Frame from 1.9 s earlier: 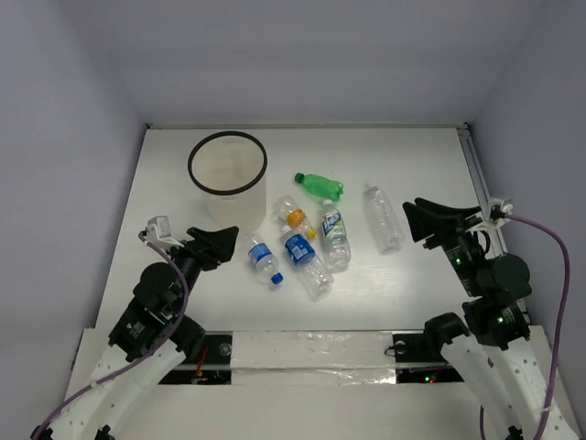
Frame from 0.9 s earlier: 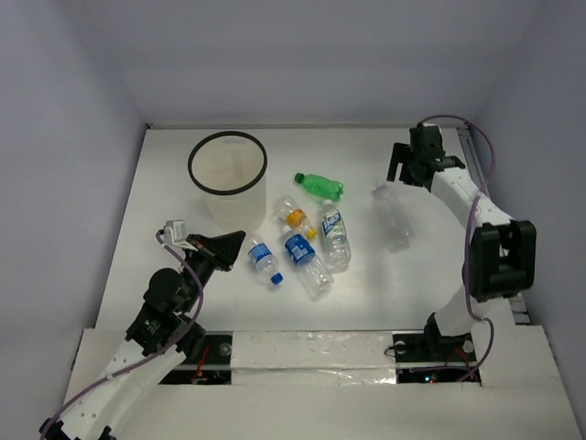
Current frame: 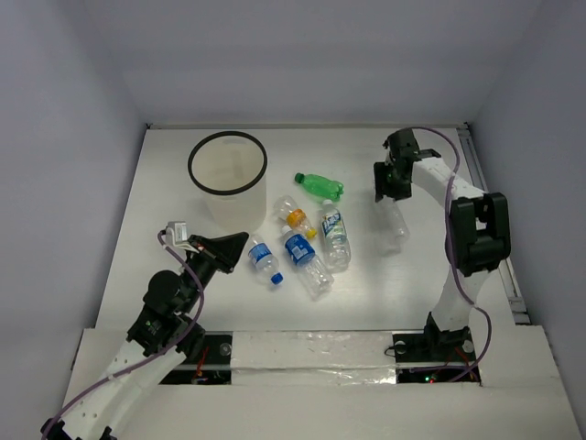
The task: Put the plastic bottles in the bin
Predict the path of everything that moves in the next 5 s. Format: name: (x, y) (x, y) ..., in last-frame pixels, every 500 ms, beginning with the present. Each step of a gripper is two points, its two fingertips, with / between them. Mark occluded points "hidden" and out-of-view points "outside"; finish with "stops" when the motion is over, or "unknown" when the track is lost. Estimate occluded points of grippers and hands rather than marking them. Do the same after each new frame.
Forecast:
clear unlabeled bottle: (391, 214) (300, 126) (235, 134) (230, 182) (228, 182) (228, 182) (228, 182) (228, 182) (228, 182) (228, 182) hidden
large blue-label bottle with white cap: (307, 262) (307, 262) (307, 262) (307, 262) (307, 262) (307, 262) (307, 262) (303, 260) (303, 252) (292, 219) (248, 149)
robot's left gripper: (245, 232)/(246, 232) (246, 234)/(252, 234) (246, 241)/(258, 239) (251, 244)/(265, 241) (272, 248)/(290, 245) (284, 247)/(311, 241) (287, 250)/(316, 244) (288, 252)/(312, 247) (290, 253)/(310, 249) (286, 219)/(305, 213) (229, 141)/(251, 131)
robot's right gripper: (376, 200)/(391, 200) (280, 93)/(297, 87) (210, 118)/(225, 112) (208, 132)/(231, 121) (279, 135)/(279, 135) (328, 195)/(352, 185) (330, 210)/(353, 197) (331, 211)/(355, 197) (328, 214)/(348, 204) (329, 211)/(356, 207) (322, 223)/(349, 220)

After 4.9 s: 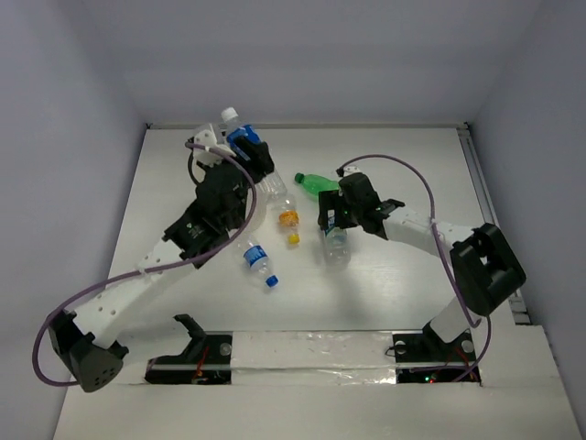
large blue-label bottle with white cap: (255, 154) (223, 126) (225, 162) hidden (225, 180) stops
clear bottle with green and white label: (335, 234) (336, 235) (341, 226) (341, 197) (289, 150) (243, 137) (232, 150) (231, 156) stops
robot's left gripper: (241, 153)/(263, 143) (203, 125)/(226, 113) (208, 146)/(231, 137) (206, 143)/(243, 128) (187, 130)/(223, 117) (173, 161)/(206, 151) (187, 160)/(222, 150) (197, 150)/(217, 141) (208, 164)/(212, 162) (227, 229)/(231, 227) (231, 250)/(251, 241)
robot's right gripper: (321, 220)/(347, 217) (324, 224)/(345, 221) (327, 220)/(346, 218) (340, 192)/(358, 189) (276, 144)/(291, 136) (226, 114)/(245, 106) (219, 154)/(242, 141) (249, 129)/(249, 129) (281, 184)/(281, 184) (299, 187)/(321, 181) (286, 207)/(308, 199)

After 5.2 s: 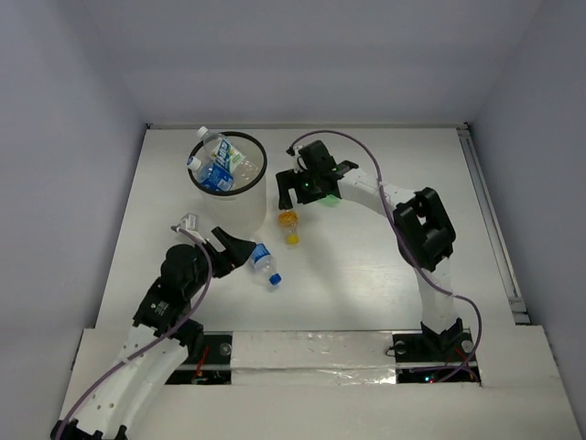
large blue-label bottle with white cap: (223, 183) (223, 183) (223, 183) (223, 183) (223, 185) (224, 191) (230, 200) (233, 203) (232, 203) hidden hidden
clear bottle with green and white label: (230, 157) (230, 157) (230, 157) (229, 157) (232, 163) (238, 171) (239, 177) (238, 180) (238, 180) hidden hidden
small orange-label bottle with yellow cap: (288, 218) (290, 219) (298, 212) (275, 164) (242, 158) (244, 174) hidden hidden hidden hidden hidden
small blue-label bottle with blue cap: (262, 258) (263, 258) (261, 258) (257, 261) (256, 261) (257, 257) (258, 248) (242, 198) (223, 156) hidden hidden
robot's left gripper: (235, 254)/(254, 244) (237, 263)/(260, 250) (237, 261)/(262, 247) (241, 255)/(264, 241) (242, 251)/(259, 241) (241, 249)/(257, 241) (241, 246)/(257, 238) (219, 181)/(236, 170) (190, 138)/(210, 123) (194, 150)/(222, 132) (192, 141)/(224, 125)
robot's right gripper: (280, 208)/(301, 201) (276, 209)/(294, 204) (290, 208)/(308, 203) (254, 121)/(275, 109) (233, 130)/(256, 121) (232, 145)/(258, 134) (235, 140)/(255, 130) (306, 141)/(317, 138) (315, 158)/(326, 155) (317, 161)/(329, 158) (312, 163)/(326, 158)

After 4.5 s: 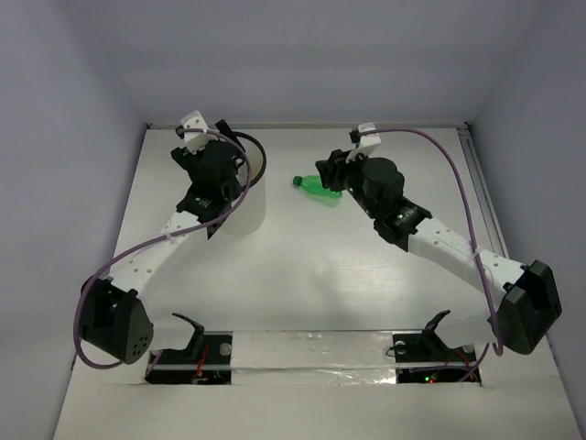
green bottle: (320, 185) (320, 185) (320, 185) (320, 188) (304, 158) (261, 118) (236, 140) (236, 146) (239, 150) stops
robot's left gripper: (194, 150)/(222, 133) (192, 141)/(224, 125) (186, 174)/(219, 166) (188, 186)/(221, 180) (181, 192)/(212, 186) (176, 193)/(208, 186) (175, 193)/(206, 185) (175, 193)/(206, 186) (176, 194)/(207, 186) (176, 194)/(207, 186) (162, 196)/(195, 189)
robot's right gripper: (317, 161)/(329, 158) (312, 163)/(326, 158) (307, 180)/(329, 166) (311, 192)/(321, 184) (311, 156)/(324, 149) (232, 123)/(244, 114) (229, 136)/(241, 130) (227, 149)/(244, 141) (231, 150)/(251, 139) (250, 149)/(250, 149) (351, 158)/(353, 157)

